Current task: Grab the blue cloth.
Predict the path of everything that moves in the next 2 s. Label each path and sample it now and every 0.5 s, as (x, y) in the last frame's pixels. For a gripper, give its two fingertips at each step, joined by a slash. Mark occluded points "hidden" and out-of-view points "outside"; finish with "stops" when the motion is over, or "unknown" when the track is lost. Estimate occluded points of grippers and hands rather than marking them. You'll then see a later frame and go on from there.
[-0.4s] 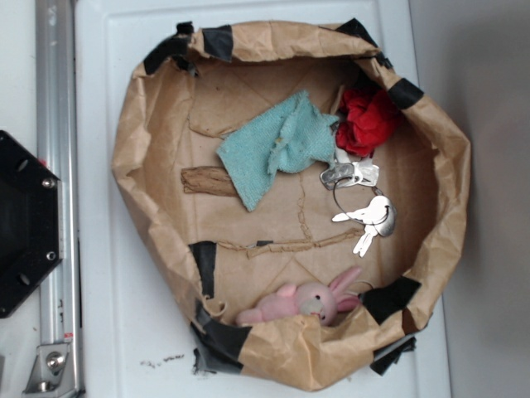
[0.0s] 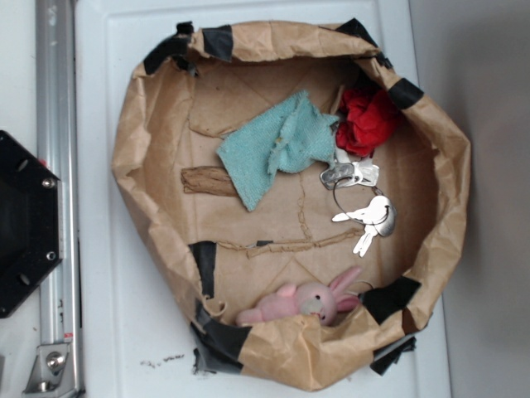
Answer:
blue cloth: (274, 147) (275, 147) (278, 150) (281, 153) (283, 155)
black robot gripper: outside (158, 153)/(217, 125) (205, 151)/(256, 130) (251, 149)/(295, 134) (279, 148)/(319, 137)

